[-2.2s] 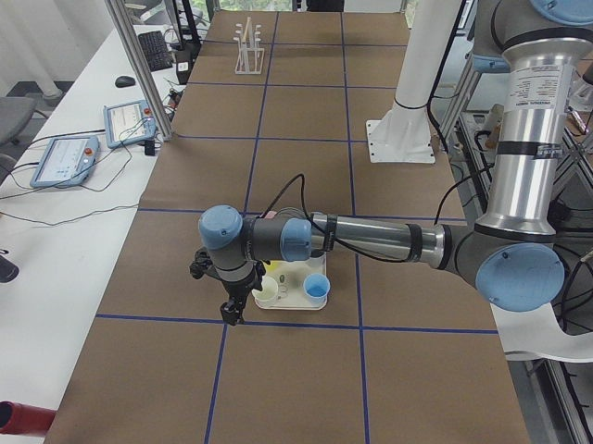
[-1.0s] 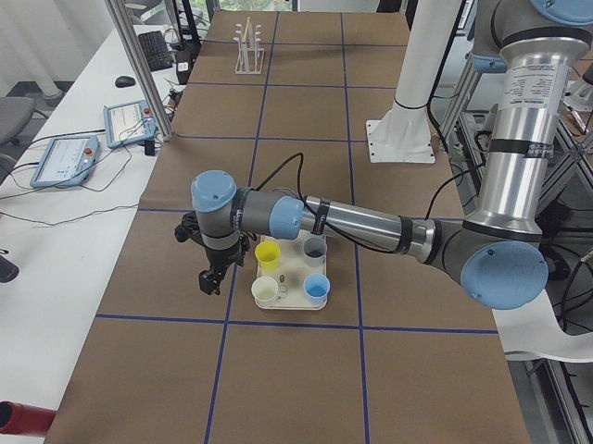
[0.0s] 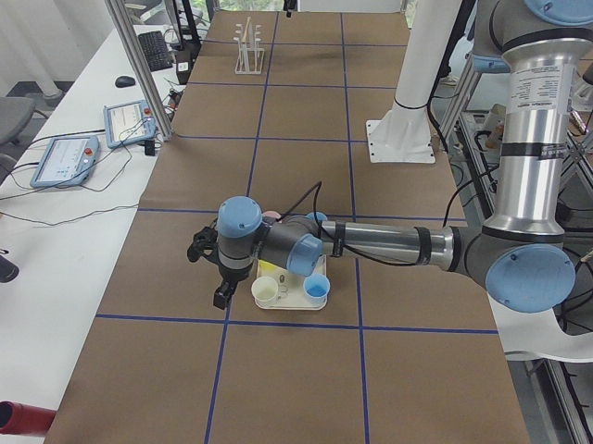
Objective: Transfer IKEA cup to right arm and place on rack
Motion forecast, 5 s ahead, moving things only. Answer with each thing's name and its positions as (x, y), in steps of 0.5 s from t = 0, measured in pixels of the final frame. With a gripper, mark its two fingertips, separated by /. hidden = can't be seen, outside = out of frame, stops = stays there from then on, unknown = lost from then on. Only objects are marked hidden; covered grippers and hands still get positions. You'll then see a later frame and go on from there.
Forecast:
cream white cup: (265, 290) hidden hidden hidden hidden hidden (226, 205) (236, 169) hidden hidden hidden
robot's left gripper: (226, 304)/(242, 276) (246, 317)/(257, 289) (254, 316)/(265, 289) (260, 307)/(265, 297) (268, 297)/(268, 296) (249, 294)/(249, 293) (228, 243)/(228, 242) (241, 169)/(240, 169) (258, 119)/(258, 118) (272, 95)/(272, 94) (283, 88)/(283, 87)
robot's right gripper: (290, 18)/(287, 12) (292, 29)/(289, 22) (293, 29)/(290, 23) (293, 29)/(290, 23) (293, 29)/(290, 23) (289, 28)/(284, 22) (281, 28)/(273, 24) (274, 35)/(263, 28) (276, 50)/(261, 43) (292, 70)/(274, 62) (302, 88)/(283, 78)

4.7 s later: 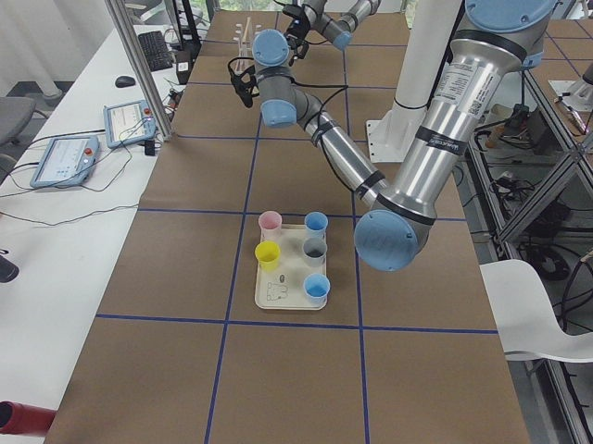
robot's left gripper: (277, 90)/(277, 90) (287, 87)/(286, 87) (293, 85)/(293, 85) (296, 84)/(296, 83) (299, 85)/(299, 84) (302, 85)/(301, 84) (302, 85)/(302, 84) (302, 83)/(302, 82) (305, 87)/(297, 74) (303, 96)/(290, 74) (288, 136)/(281, 113)
robot's right gripper: (297, 79)/(278, 70) (303, 90)/(284, 78) (304, 90)/(285, 78) (304, 89)/(284, 77) (304, 89)/(284, 77) (303, 89)/(285, 78) (302, 89)/(286, 79) (301, 90)/(287, 81) (301, 92)/(287, 83) (298, 91)/(285, 82) (285, 76)/(274, 65)

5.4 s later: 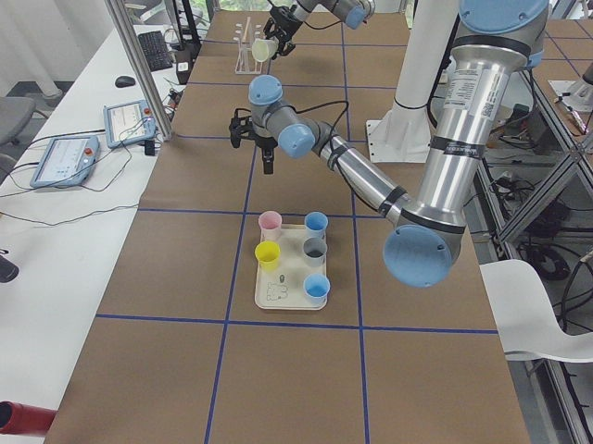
cream white cup: (264, 49) (250, 26) (240, 14) (232, 5) (231, 8) (230, 10) (232, 14) (235, 16) (237, 18) (238, 21) (238, 24)
robot's left gripper: (269, 173)/(268, 149) (255, 225)/(264, 200) (254, 238)/(264, 213) stops
robot's right gripper: (274, 60)/(264, 48) (261, 34)/(251, 22) (251, 7)/outside outside (234, 3)/outside (236, 7)/(225, 4) (238, 10)/(228, 8) (242, 11)/(231, 9) (242, 14)/(232, 12) stops

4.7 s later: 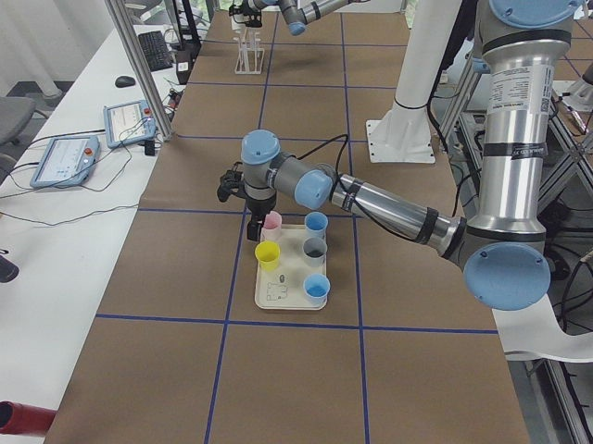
robot's left gripper: (256, 240)/(266, 215) (256, 240)/(266, 215) (256, 239)/(266, 215) (255, 237)/(265, 212) (255, 237)/(265, 212) (257, 258)/(268, 233) (258, 275)/(267, 250) (261, 275)/(269, 251) (262, 273)/(268, 254) (264, 272)/(268, 259) (265, 269)/(268, 261)
robot's right gripper: (242, 17)/(232, 16) (244, 17)/(231, 16) (244, 17)/(230, 15) (244, 22)/(229, 16) (254, 18)/(238, 6) (268, 36)/(254, 23) (278, 59)/(266, 49) (284, 68)/(273, 57) stops

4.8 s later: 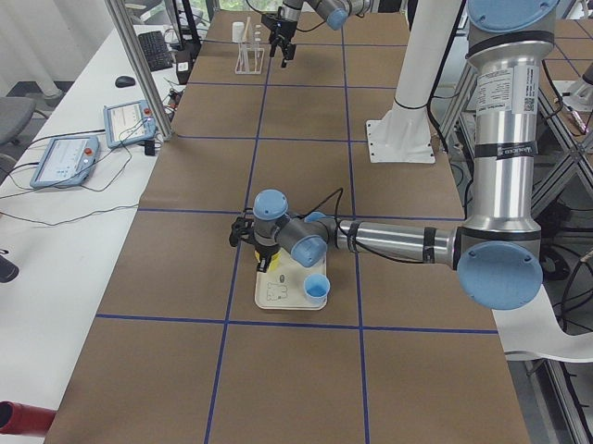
yellow cup: (268, 255) (262, 246) (257, 237) (252, 214) (250, 152) hidden hidden hidden hidden hidden hidden
robot's left gripper: (265, 270)/(268, 260) (266, 264)/(266, 264) (265, 259)/(265, 259) (251, 223)/(251, 223) (255, 152)/(254, 152) (269, 101)/(269, 100) (283, 83)/(283, 82) (288, 83)/(287, 83) (289, 84)/(289, 84) stops
robot's right gripper: (284, 69)/(273, 59) (284, 69)/(274, 59) (284, 69)/(273, 60) (283, 76)/(269, 65) (288, 85)/(274, 73) (290, 90)/(275, 79) (291, 94)/(275, 82) (297, 95)/(279, 83) stops

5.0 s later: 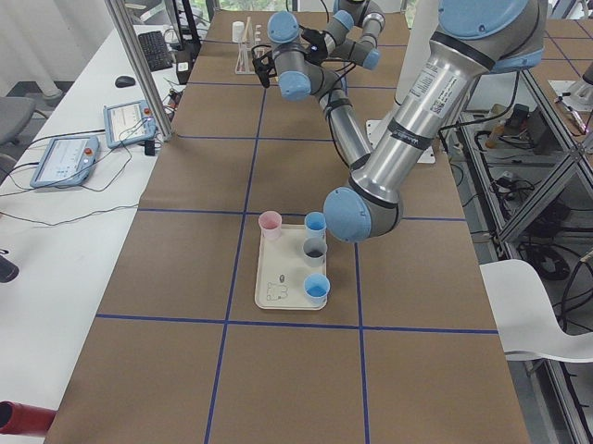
yellow cup: hidden hidden hidden hidden hidden hidden hidden (244, 33) (235, 12) stops
robot's left gripper: (292, 87)/(292, 86) (292, 85)/(292, 85) (292, 86)/(292, 85) (295, 87)/(292, 81) (293, 100)/(285, 76) (276, 144)/(274, 120) (255, 197)/(262, 173) (251, 211)/(261, 188) (245, 223)/(257, 199) stops
robot's right gripper: (299, 93)/(281, 81) (300, 94)/(282, 81) (299, 93)/(284, 82) (299, 93)/(285, 84) (295, 93)/(282, 83) (283, 83)/(271, 71) (264, 65)/(253, 51) (250, 40)/(239, 28) (242, 14)/(230, 7) (236, 2)/outside (232, 8)/(221, 6)

